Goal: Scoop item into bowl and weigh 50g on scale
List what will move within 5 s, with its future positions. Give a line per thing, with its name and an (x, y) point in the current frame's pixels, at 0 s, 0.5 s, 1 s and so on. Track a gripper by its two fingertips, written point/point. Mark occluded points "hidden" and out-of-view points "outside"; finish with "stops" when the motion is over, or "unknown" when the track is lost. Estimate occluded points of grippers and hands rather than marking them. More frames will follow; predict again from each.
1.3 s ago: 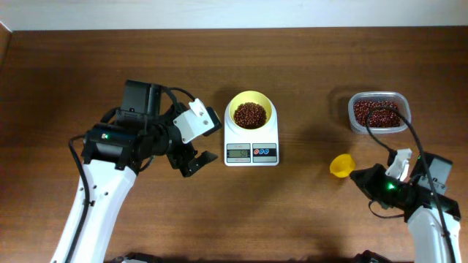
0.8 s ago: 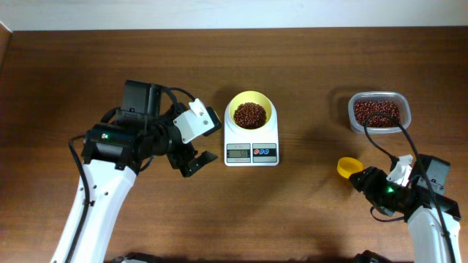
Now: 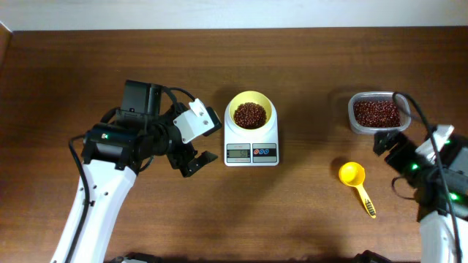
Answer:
robot's right gripper: (377, 133)/(402, 153) (367, 128)/(392, 136) (351, 145)/(381, 137) (333, 157)/(371, 140) (320, 166)/(359, 149) (321, 165)/(361, 150) (324, 167)/(363, 155) stops

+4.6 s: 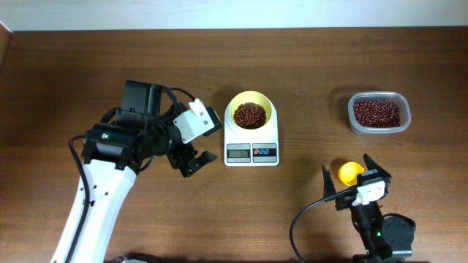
robot's left gripper: (198, 122)/(216, 157) (197, 126)/(215, 160) (197, 130)/(215, 164) (198, 129)/(215, 163) (200, 107)/(222, 142) (168, 148)/(203, 165) (140, 156)/(179, 162) (132, 160)/(171, 162) stops

